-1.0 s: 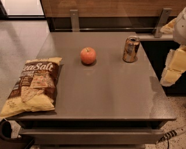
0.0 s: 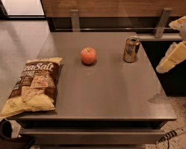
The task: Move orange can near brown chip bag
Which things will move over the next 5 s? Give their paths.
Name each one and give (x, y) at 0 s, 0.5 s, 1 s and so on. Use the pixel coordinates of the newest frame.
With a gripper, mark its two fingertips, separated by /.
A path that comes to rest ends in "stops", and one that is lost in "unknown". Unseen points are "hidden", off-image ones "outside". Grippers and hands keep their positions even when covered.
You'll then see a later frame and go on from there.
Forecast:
orange can: (131, 49) (131, 49) (131, 49) (131, 49) (131, 49) (131, 49) (131, 48) (130, 48) (130, 47) (130, 47) (125, 54)
robot gripper: (158, 70)/(170, 25) (147, 64)/(165, 29) (136, 58)/(160, 33) (130, 56)/(153, 36) (125, 55)/(146, 39) (124, 49)/(139, 37) (125, 46)/(136, 38) (125, 45)/(136, 38) (125, 44)/(136, 36) (124, 45)/(136, 36) (117, 52)/(131, 42)

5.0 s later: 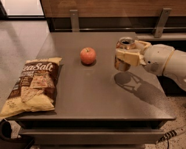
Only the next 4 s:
orange can: (125, 54) (109, 62) (93, 70) (81, 77) (75, 81) (74, 81) (74, 81) (73, 82) (72, 82)
robot gripper: (117, 52)/(131, 42) (101, 62)/(113, 49) (85, 71)/(95, 56) (72, 79)/(81, 62) (67, 83)/(76, 66) (66, 83)/(75, 67) (66, 84)/(75, 67) (66, 89)/(74, 67) (68, 101)/(78, 62)

